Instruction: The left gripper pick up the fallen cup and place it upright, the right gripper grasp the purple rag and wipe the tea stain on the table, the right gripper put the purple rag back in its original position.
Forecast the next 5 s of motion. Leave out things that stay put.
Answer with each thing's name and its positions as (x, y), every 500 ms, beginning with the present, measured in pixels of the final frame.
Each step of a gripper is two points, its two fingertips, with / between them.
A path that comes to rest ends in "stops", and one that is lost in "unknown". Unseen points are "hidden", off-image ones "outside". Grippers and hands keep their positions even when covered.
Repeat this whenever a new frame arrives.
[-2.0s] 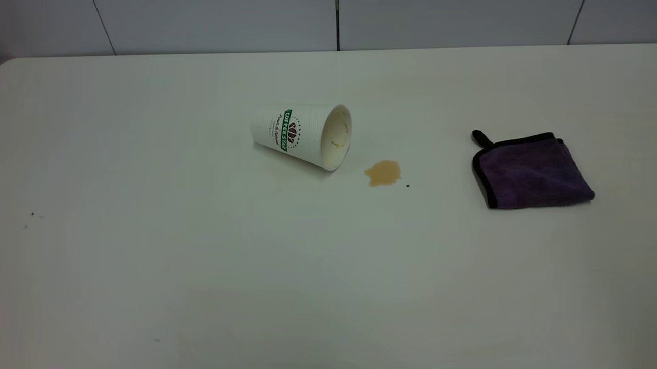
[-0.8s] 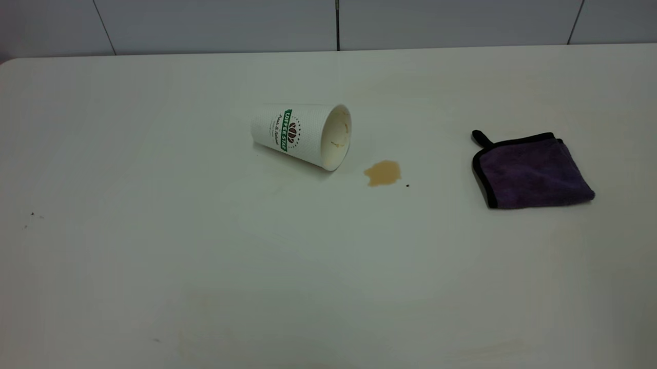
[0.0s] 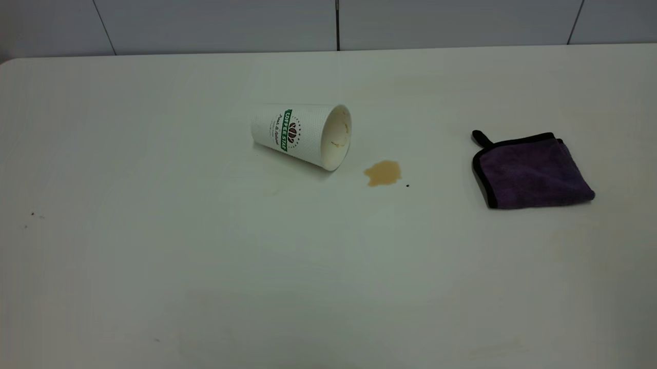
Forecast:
white paper cup: (304, 135) (304, 135) (304, 135) (304, 135) (304, 135) (304, 135) (302, 135) (296, 132) (283, 131) (291, 112) (268, 86)
robot's left gripper: outside outside (41, 27)/(86, 38) (228, 55)/(257, 76) (323, 75)/(349, 102) (338, 83)/(362, 109) (320, 93)/(342, 119) (303, 85)/(327, 109) (281, 101)/(298, 119) (282, 89)/(282, 89) (255, 30)/(255, 30)

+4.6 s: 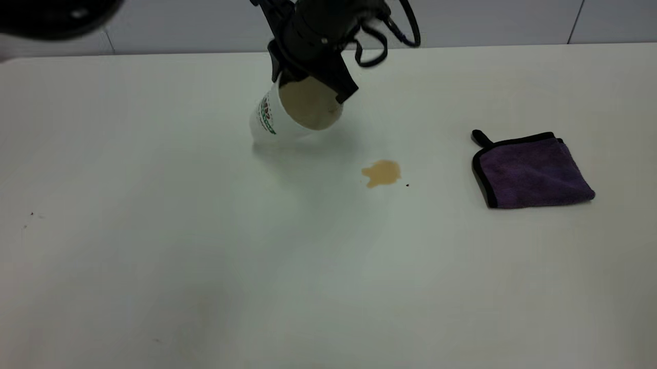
white paper cup: (295, 107) (262, 80) (246, 77) (256, 109) (254, 120) (254, 117) (256, 123) stops
robot's left gripper: (282, 79)/(282, 79) (250, 35)/(250, 35) (212, 66)/(212, 66) (236, 98)/(236, 98) (233, 103)/(234, 103) (235, 100)/(236, 100) (234, 108)/(238, 109) (223, 83)/(246, 89) (203, 10)/(230, 14) outside outside

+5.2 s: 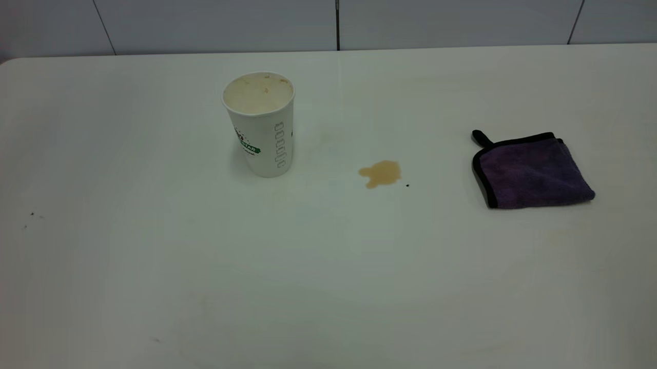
robot's right gripper: outside outside outside outside outside outside outside outside (647, 141)/outside (516, 142)/(557, 128) (506, 158)/(541, 141)

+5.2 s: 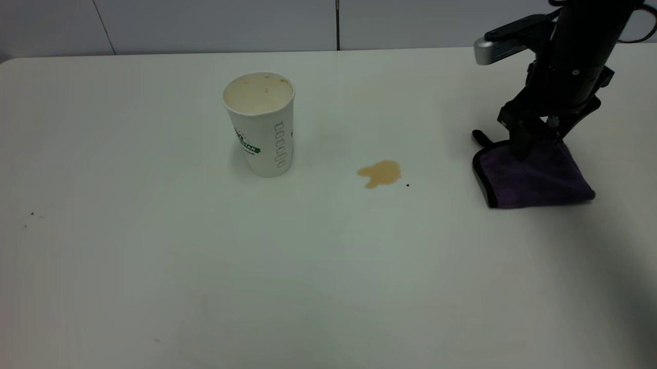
purple rag: (531, 172) (529, 173) (474, 170) (406, 168) (419, 165) (452, 162) (485, 159) (523, 161) (516, 172) stops
robot's right gripper: (495, 159)/(529, 142) (492, 185)/(524, 172) (463, 175)/(468, 174) (383, 164)/(387, 163) (349, 211)/(353, 209) (326, 239)/(329, 235) (440, 168)/(444, 166) (500, 167)/(504, 167) (487, 175)/(502, 174) (487, 122)/(521, 121) outside

